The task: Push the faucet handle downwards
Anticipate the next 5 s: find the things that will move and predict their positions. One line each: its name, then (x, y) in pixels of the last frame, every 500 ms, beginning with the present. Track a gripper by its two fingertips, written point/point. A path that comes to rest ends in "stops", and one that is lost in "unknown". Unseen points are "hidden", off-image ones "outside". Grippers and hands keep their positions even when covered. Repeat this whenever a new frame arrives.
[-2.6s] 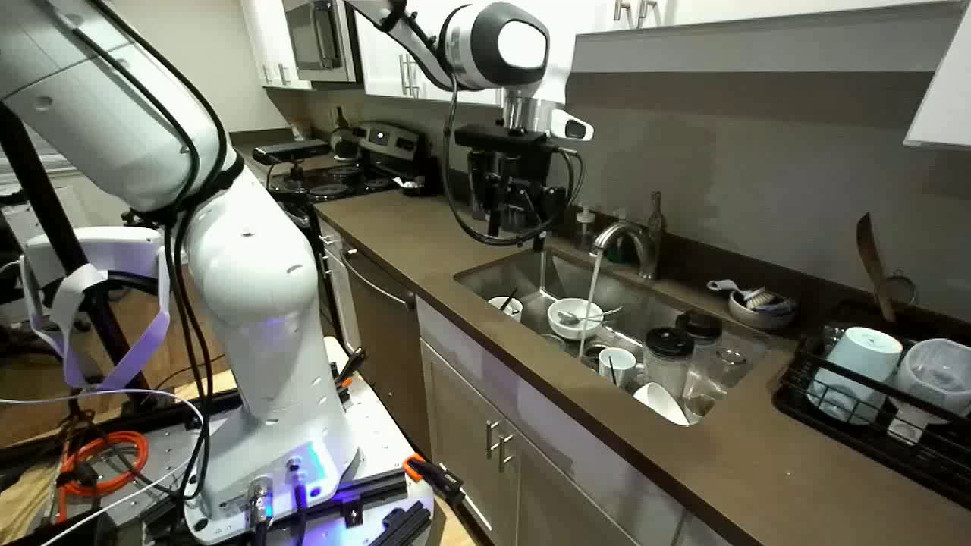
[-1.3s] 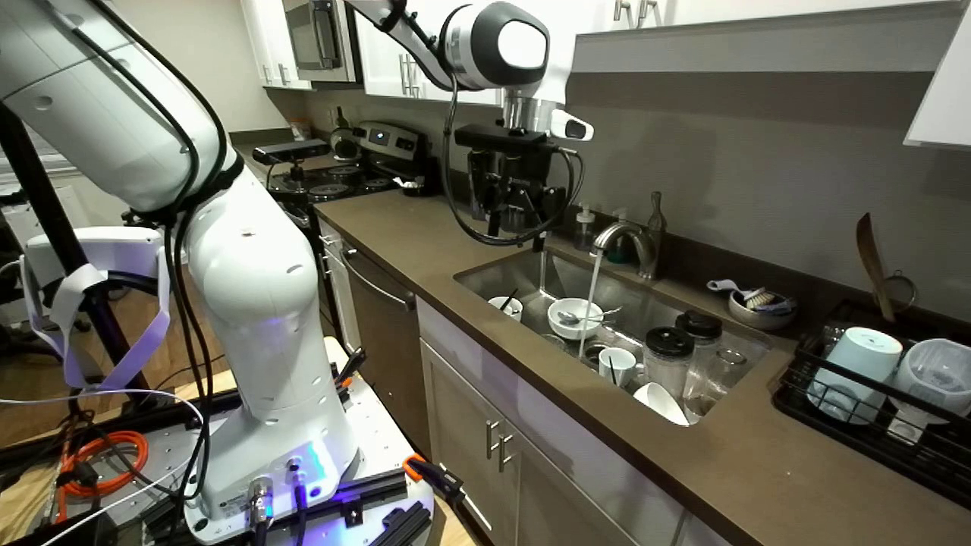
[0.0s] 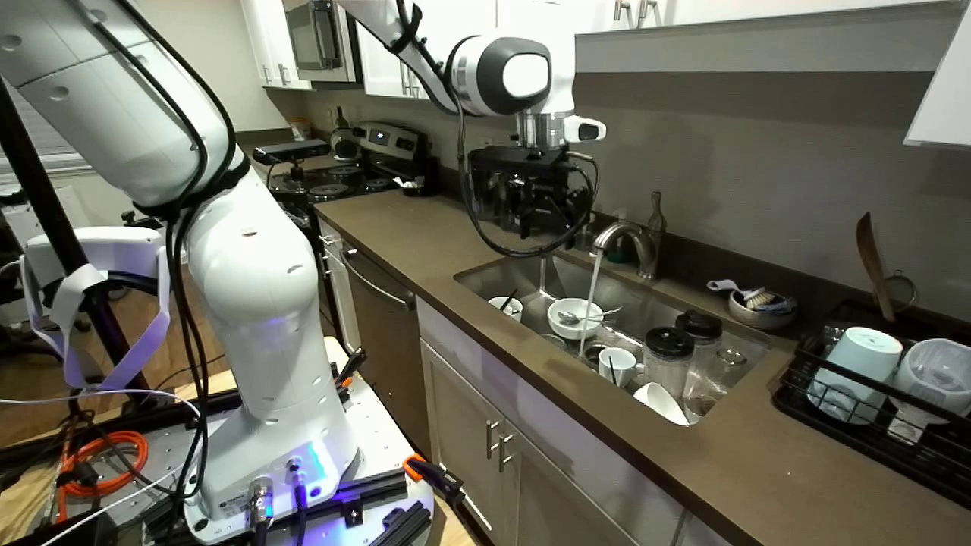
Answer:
gripper: (567, 248)/(527, 238) (593, 240)/(553, 234) (603, 222)/(566, 215) (605, 200)/(568, 199) (619, 200)/(582, 207) (647, 165)/(609, 179) (658, 147)/(621, 161) (676, 157)/(638, 166) (683, 178)/(651, 182) (681, 186)/(667, 187) (666, 186)/(665, 186)

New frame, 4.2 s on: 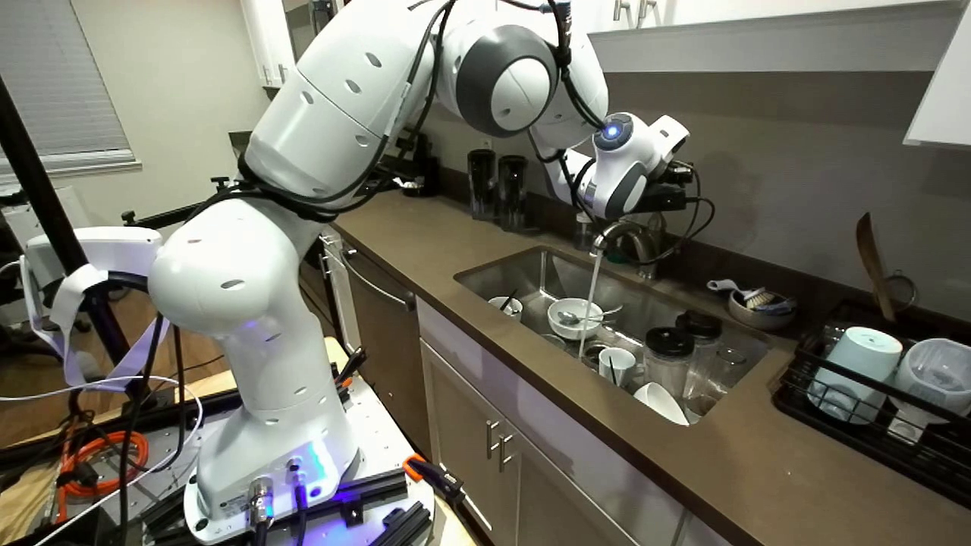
gripper: (682, 184)/(658, 186) (674, 186)/(669, 186) (664, 186)/(664, 186) (654, 189)/(654, 189) (650, 190)/(649, 190) (650, 190)/(650, 191) (655, 188)/(655, 188) (663, 183)/(663, 183) (660, 183)/(660, 183) (665, 185)/(665, 185) (668, 192)/(667, 192)

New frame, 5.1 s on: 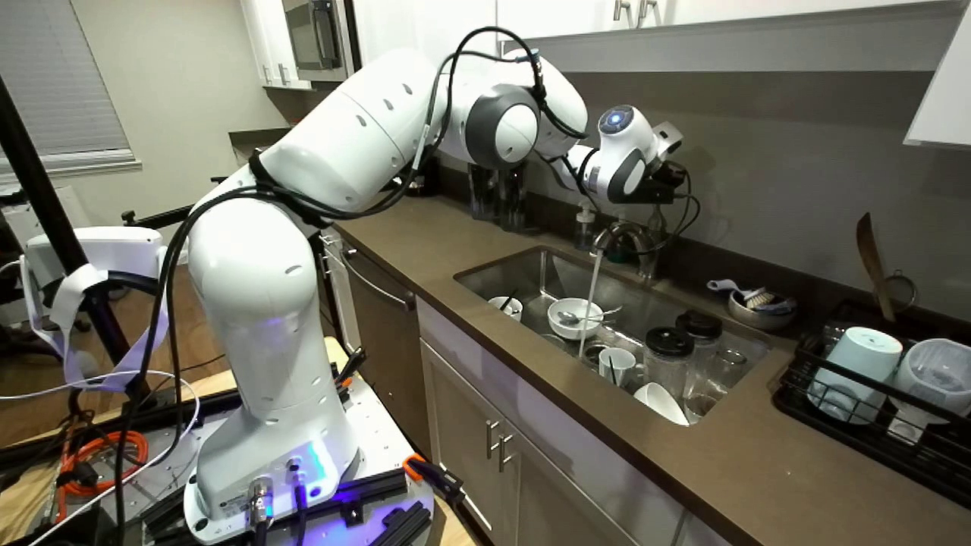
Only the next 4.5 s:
gripper: (668, 192)/(668, 192) (667, 193)/(667, 193) (667, 193)/(667, 193) (666, 194)/(665, 194) (658, 203)/(657, 203) (661, 207)/(661, 207) (681, 184)/(681, 184) (677, 167)/(677, 167) (649, 190)/(649, 190) (595, 219)/(595, 219)

